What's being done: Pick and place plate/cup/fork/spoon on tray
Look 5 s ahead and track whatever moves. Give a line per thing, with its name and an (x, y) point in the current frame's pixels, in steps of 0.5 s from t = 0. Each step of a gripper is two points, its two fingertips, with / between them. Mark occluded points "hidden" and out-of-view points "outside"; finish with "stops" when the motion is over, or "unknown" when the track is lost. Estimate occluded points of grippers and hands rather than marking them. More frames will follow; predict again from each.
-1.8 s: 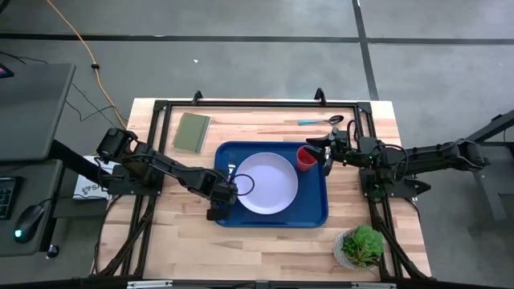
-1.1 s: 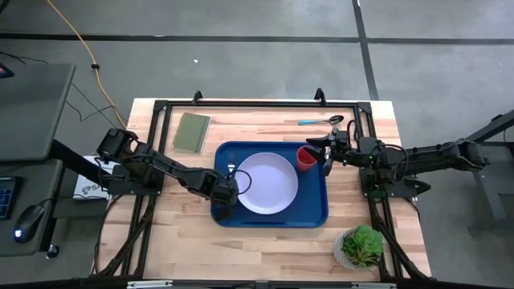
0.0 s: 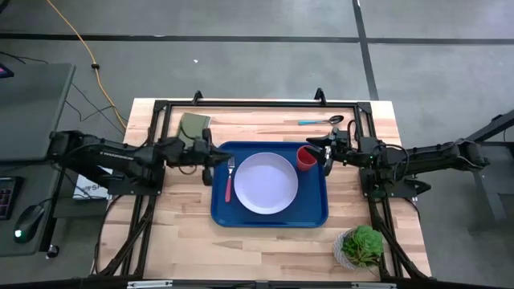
spoon with teal handle: (321, 121) (321, 121) (321, 121) (321, 121) (321, 121) (321, 121) (321, 121) (326, 125) (334, 131) (332, 123) (309, 127)
robot's right gripper: (304, 146)/(306, 139) (305, 144)/(307, 137) (308, 134)/(311, 128) (337, 126)/(344, 127) (334, 126)/(341, 129) (336, 122)/(341, 127) (335, 121)/(341, 125) (341, 125)/(342, 125) (339, 122)/(339, 122) (351, 109)/(351, 109) (321, 102)/(321, 102)

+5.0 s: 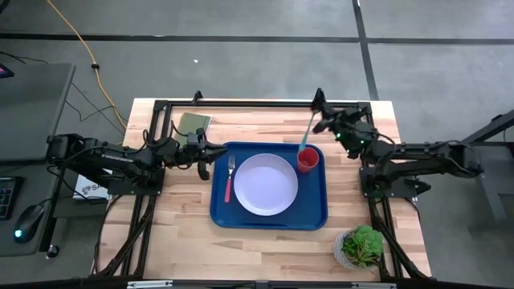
spoon with teal handle: (309, 127) (276, 152) (260, 155) (254, 157) (253, 156) (251, 153) (236, 146) (228, 160) (218, 179) (212, 184) (220, 182)
robot's left gripper: (228, 148)/(228, 149) (234, 151)/(234, 159) (255, 159)/(256, 167) (258, 157)/(258, 163) (258, 164)/(258, 167) (258, 164)/(258, 164) (242, 152)/(242, 152) (225, 166)/(225, 166) (216, 188)/(216, 188) (211, 197)/(211, 197) (221, 186)/(221, 186)
robot's right gripper: (321, 102)/(321, 102) (278, 127)/(278, 127) (258, 131)/(258, 131) (255, 133)/(255, 133) (255, 133)/(255, 133) (256, 133)/(256, 132) (268, 136)/(276, 128) (276, 145)/(284, 136) stops

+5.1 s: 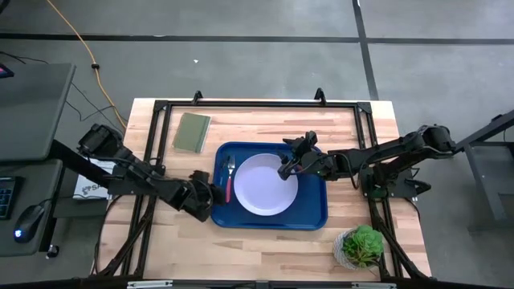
robot's left gripper: (223, 187)/(223, 187) (222, 190)/(222, 190) (222, 187)/(223, 187) (222, 183)/(224, 183) (216, 159)/(218, 160) (223, 153)/(223, 156) (215, 152)/(215, 152) (212, 151)/(212, 151) (211, 158)/(211, 158) (203, 164)/(203, 164) (202, 171)/(202, 171)
robot's right gripper: (275, 149)/(283, 140) (275, 149)/(283, 140) (275, 149)/(283, 140) (274, 150)/(282, 141) (274, 153)/(281, 143) (282, 154)/(288, 143) (311, 142)/(314, 136) (324, 144)/(324, 144) (334, 148)/(334, 148) stops

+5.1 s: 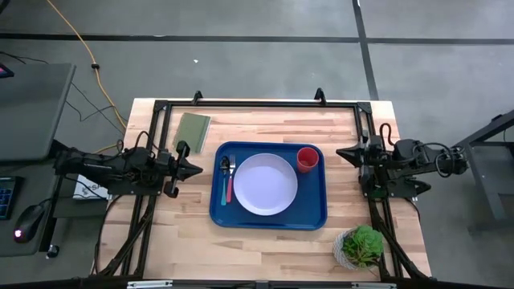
robot's right gripper: (336, 151)/(336, 151) (334, 158)/(334, 158) (327, 165)/(327, 165) (324, 168)/(324, 168) (323, 173)/(323, 173) stops

